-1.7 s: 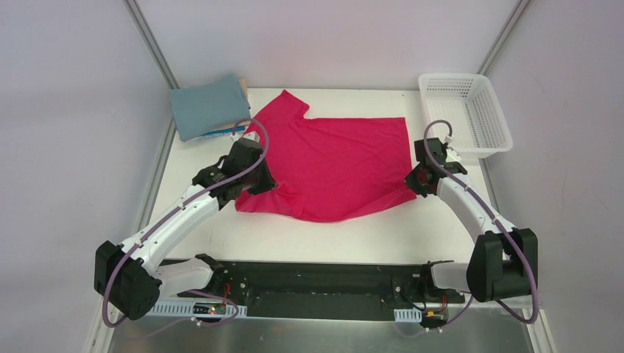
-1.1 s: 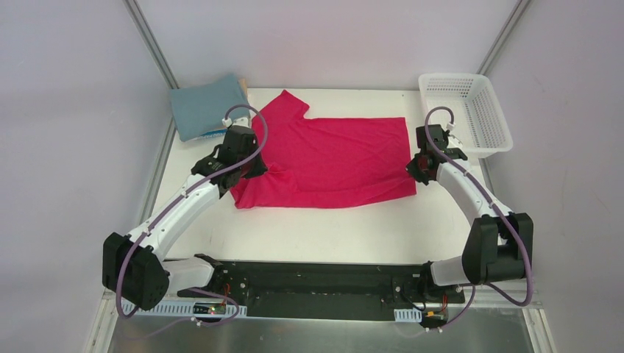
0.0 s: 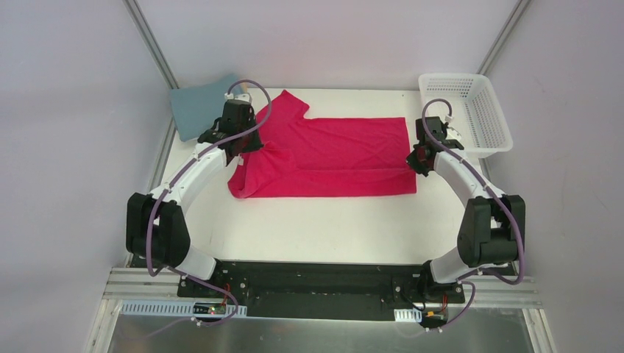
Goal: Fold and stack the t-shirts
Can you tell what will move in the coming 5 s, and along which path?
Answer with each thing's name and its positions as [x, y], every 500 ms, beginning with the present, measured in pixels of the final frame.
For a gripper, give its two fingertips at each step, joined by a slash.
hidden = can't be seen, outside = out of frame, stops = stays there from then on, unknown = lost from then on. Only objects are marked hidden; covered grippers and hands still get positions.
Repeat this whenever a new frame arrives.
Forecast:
red t-shirt: [322, 152] [321, 152] [321, 152] [321, 152] [321, 152] [319, 176] stops
robot's left gripper: [258, 143]/[259, 143] [266, 138]/[267, 138] [259, 137]/[269, 138] [250, 135]/[275, 131] [255, 182]/[276, 171] [240, 212]/[261, 197] [238, 208]/[260, 193] [234, 213]/[256, 197] stops
robot's right gripper: [414, 167]/[414, 167] [412, 166]/[412, 166] [411, 164]/[414, 166] [392, 155]/[413, 172] [374, 167]/[393, 183] [376, 197]/[398, 213] [311, 171]/[332, 178] [280, 172]/[296, 175] [279, 178]/[288, 180] [285, 178]/[285, 178] [293, 179]/[293, 179]

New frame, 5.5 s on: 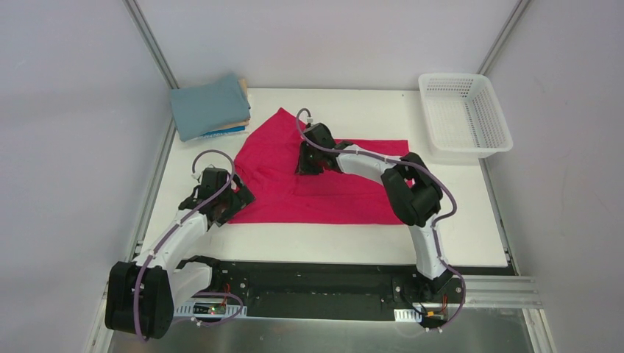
red t-shirt: [319, 177] [320, 177] [320, 178] [320, 179] [320, 181] [319, 183] [316, 187] [313, 191] stops
robot's left gripper: [231, 215]/[253, 198] [239, 205]/[261, 189] [242, 209]/[265, 194] [224, 224]/[247, 206] [231, 201]/[254, 184] [252, 200]/[276, 188] [246, 218]/[269, 203] [244, 224]/[267, 209] [257, 129]/[282, 117] [262, 122]/[281, 119] [272, 123]/[273, 123]
robot's right gripper: [297, 172]/[301, 172] [338, 168]/[364, 176] [375, 200]/[399, 213] [377, 205]/[400, 221] [382, 199]/[405, 214] [380, 197]/[403, 212] [378, 208]/[401, 224] [381, 215]/[404, 231] [390, 155]/[412, 173] [388, 144]/[410, 159] [391, 144]/[413, 158]

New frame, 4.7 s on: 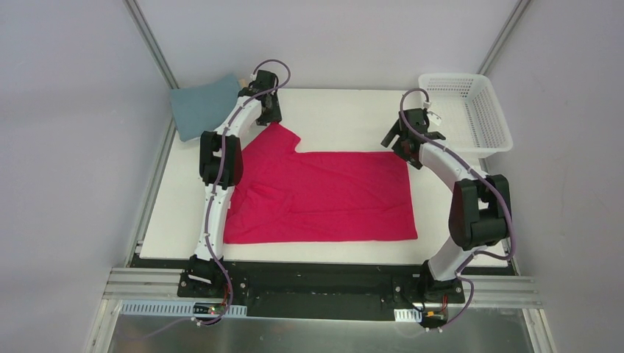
red t-shirt: [313, 192] [313, 192] [313, 193] [313, 193] [313, 194] [314, 198] [316, 203] [316, 207] stops
robot's left gripper: [268, 123]/[277, 122] [273, 126]/[273, 126] [271, 129]/[272, 129] [270, 130]/[270, 130] [268, 134]/[269, 134] [264, 149]/[265, 149] [254, 174]/[255, 174] [248, 190]/[249, 189] [249, 207]/[249, 206] [236, 223]/[261, 210] [254, 192]/[280, 184]
robot's right gripper: [389, 145]/[412, 160] [392, 138]/[413, 151] [394, 144]/[410, 153] [396, 152]/[408, 158] [401, 156]/[402, 156] [400, 156]/[400, 157] [405, 166]/[405, 166] [407, 171]/[408, 171] [405, 180]/[407, 181] [406, 185]/[431, 199] [398, 180]/[423, 196]

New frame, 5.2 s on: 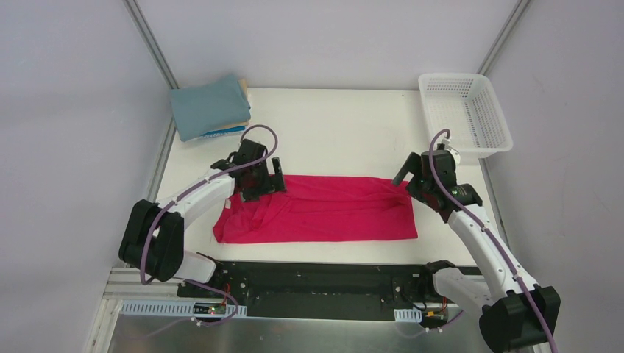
robot's left gripper: [260, 197]/[286, 190] [274, 213]/[300, 210] [284, 227]/[310, 231] [244, 206]/[273, 200] [243, 197]/[248, 195] [241, 196]/[245, 194] [239, 195]/[243, 193] [241, 187]/[258, 175] [255, 205]/[274, 195] [252, 201]/[269, 190] [254, 186]/[270, 175]
robot's right gripper: [396, 180]/[421, 195] [394, 179]/[419, 194] [394, 182]/[419, 196] [353, 188]/[378, 195] [271, 200]/[297, 191] [280, 208]/[304, 197] [319, 220]/[346, 211] [350, 182]/[378, 186] [361, 186]/[386, 194] [374, 199]/[400, 208] [353, 189]/[378, 196]

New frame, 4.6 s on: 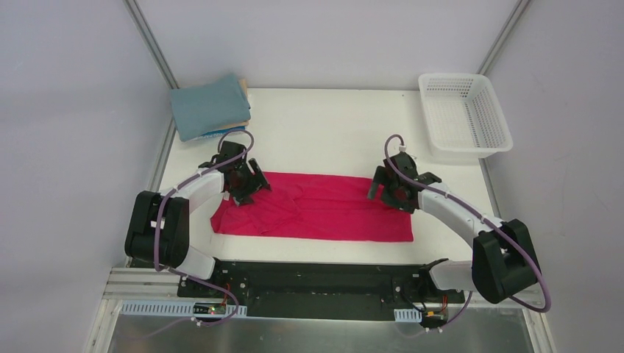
red t-shirt: [314, 207] [314, 199] [330, 186] [332, 177] [324, 172] [321, 170] [321, 170] [321, 170] [321, 170] [321, 172] [321, 175]
robot's left gripper: [252, 200]/[269, 188] [256, 179]/[272, 168] [286, 144]/[300, 134] [325, 113]/[335, 98] [318, 102]/[326, 85] [312, 100]/[324, 84] [315, 82]/[332, 70] [287, 209]/[313, 205] [280, 238]/[299, 234] [296, 240]/[297, 240] [290, 246]/[291, 245]
robot's right gripper: [371, 198]/[397, 207] [358, 189]/[383, 196] [363, 212]/[389, 221] [321, 237]/[346, 236] [303, 244]/[326, 236] [307, 235]/[330, 226] [326, 213]/[351, 213] [345, 231]/[366, 237] [343, 238]/[355, 243] [351, 245]/[352, 245] [350, 249]/[350, 250]

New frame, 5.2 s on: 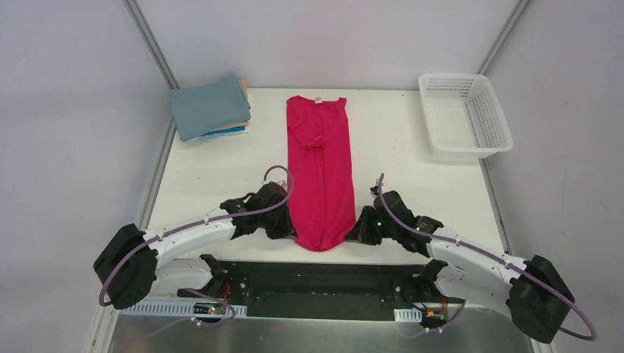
red t-shirt: [320, 173] [319, 155] [319, 150] stops
robot's left gripper: [296, 234]/[297, 234] [294, 183]/[294, 183] [293, 159]/[294, 158] [293, 156]/[294, 155] [286, 156]/[300, 151] [268, 169]/[292, 159] [256, 192]/[280, 182] [258, 198]/[283, 187] [276, 193]/[291, 186] [290, 191]/[295, 189] [290, 193]/[291, 192]
robot's right gripper: [345, 238]/[346, 238] [343, 188]/[343, 188] [343, 161]/[343, 161] [344, 154]/[344, 154] [339, 151]/[348, 154] [327, 157]/[348, 164] [304, 157]/[324, 163] [311, 129]/[331, 138] [346, 166]/[368, 176] [349, 180]/[368, 192] [347, 188]/[361, 197]

